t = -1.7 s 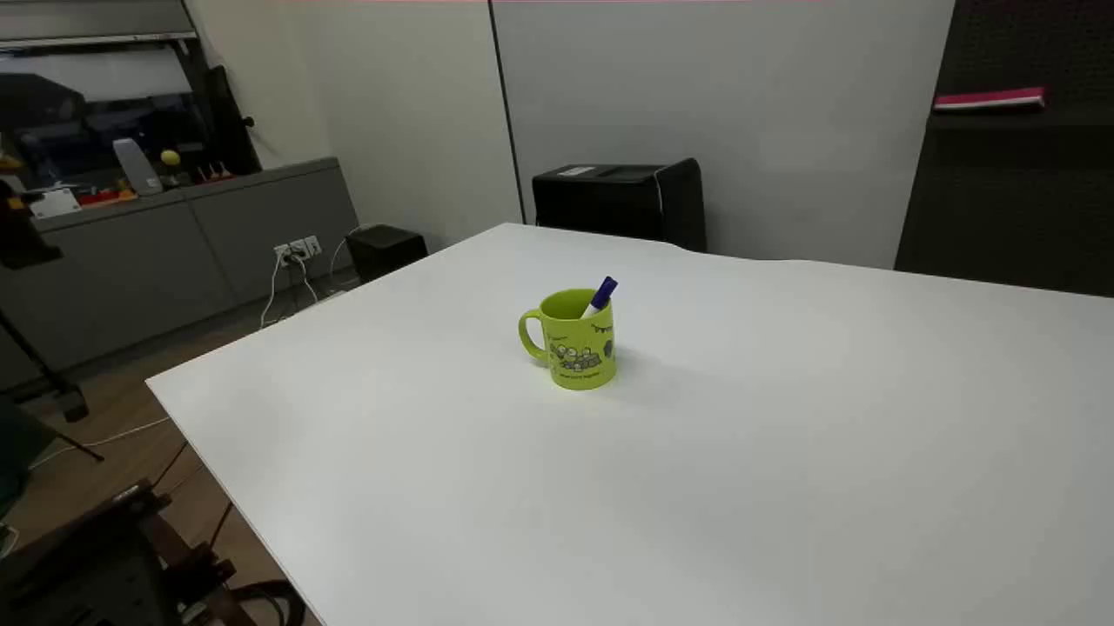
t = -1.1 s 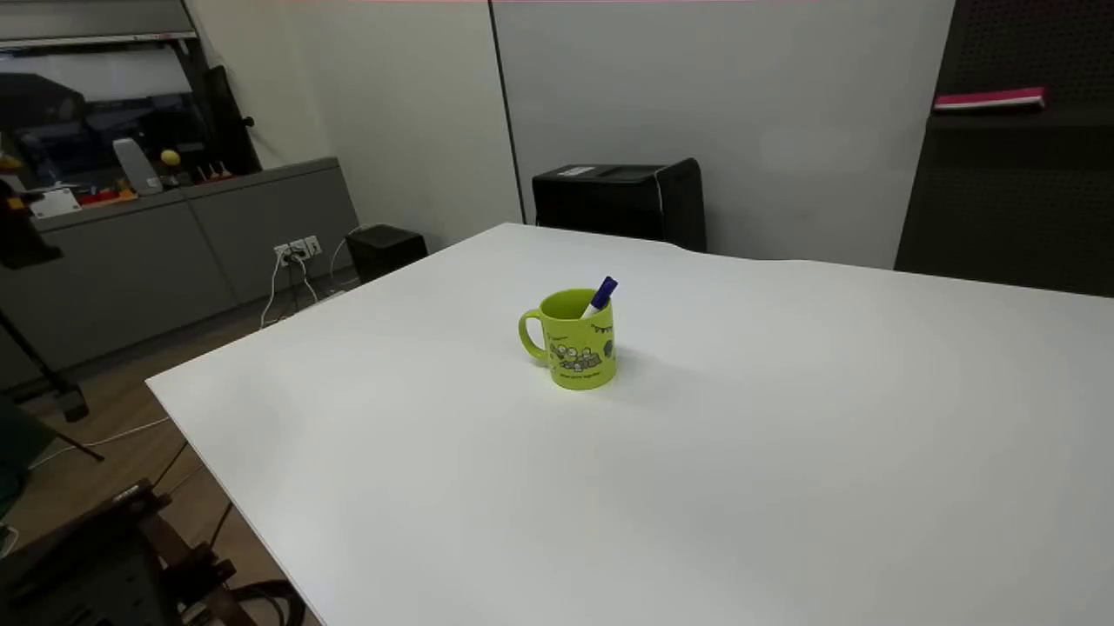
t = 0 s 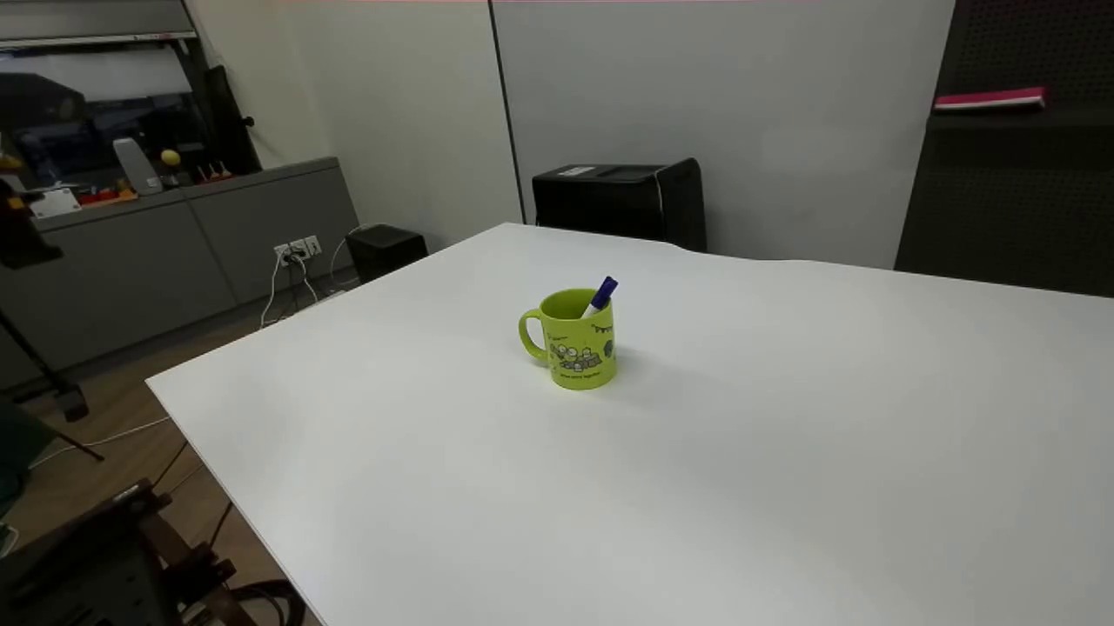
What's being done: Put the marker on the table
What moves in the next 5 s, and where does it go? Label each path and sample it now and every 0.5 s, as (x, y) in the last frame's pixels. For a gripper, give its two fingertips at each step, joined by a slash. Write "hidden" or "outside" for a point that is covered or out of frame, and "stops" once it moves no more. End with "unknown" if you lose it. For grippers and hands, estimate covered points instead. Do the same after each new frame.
gripper: outside (813, 14)/(658, 64) (696, 83)/(585, 94) (693, 99)/(592, 102) (697, 102)/(597, 105) (665, 172)/(575, 165) (661, 222)/(577, 209) (664, 237)/(585, 221) (648, 243)/(575, 224) (647, 269)/(577, 247) (651, 283)/(580, 259)

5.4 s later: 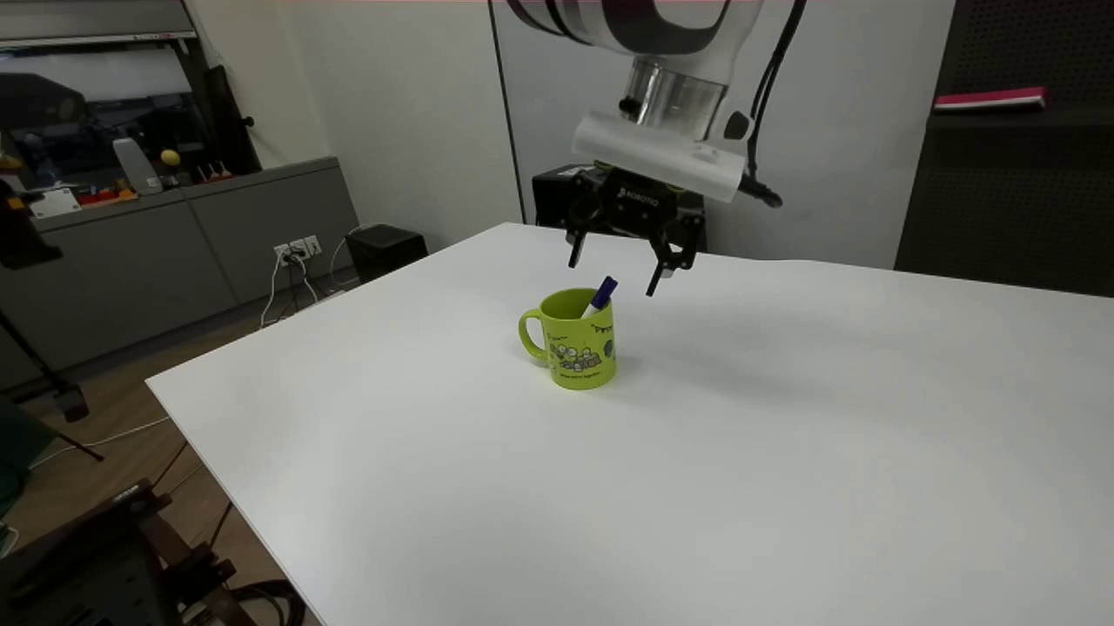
white marker with blue cap: (585, 323) (585, 323) (585, 323) (590, 318) (609, 284) (628, 251) (654, 228) (698, 236) (740, 251) (765, 307) (771, 367)
gripper: (647, 292)/(577, 268) (642, 300)/(579, 277) (620, 300)/(594, 291) (614, 294)/(600, 289) (628, 277)/(613, 272) (652, 227)/(637, 223) (671, 178)/(656, 175) (722, 177)/(705, 175) (767, 209)/(747, 206) (792, 262)/(772, 259) (799, 321)/(779, 317)

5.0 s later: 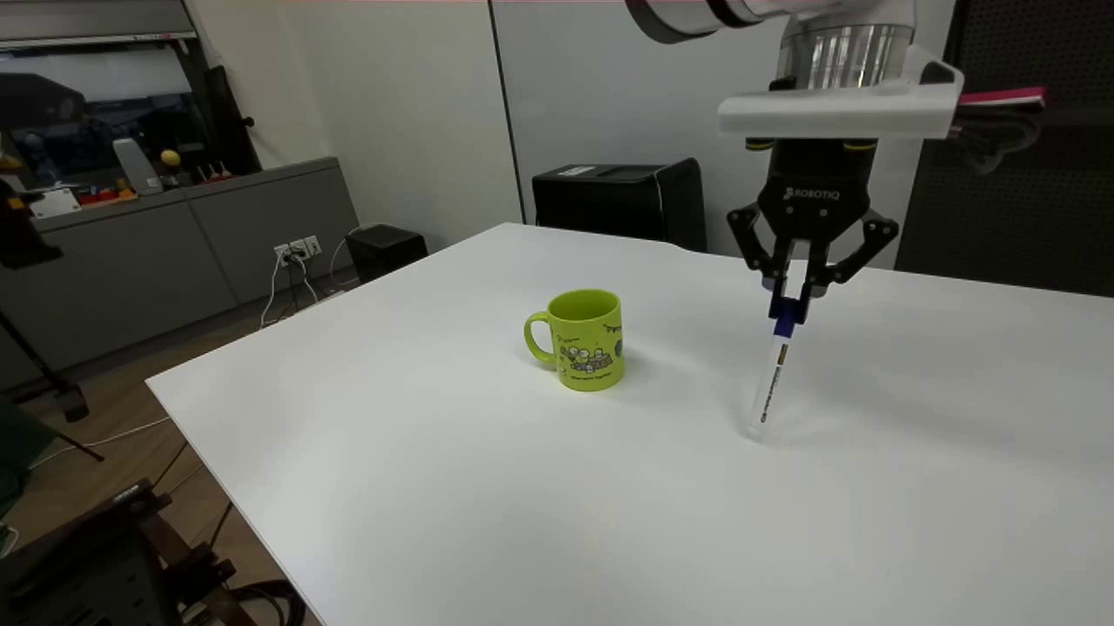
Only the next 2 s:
white marker with blue cap: (771, 367) (766, 392) (781, 420) (794, 433) (796, 433)
gripper: (799, 321)/(779, 317) (792, 348)/(772, 343) (813, 358)/(758, 346) (843, 320)/(743, 302) (835, 204)/(731, 199)

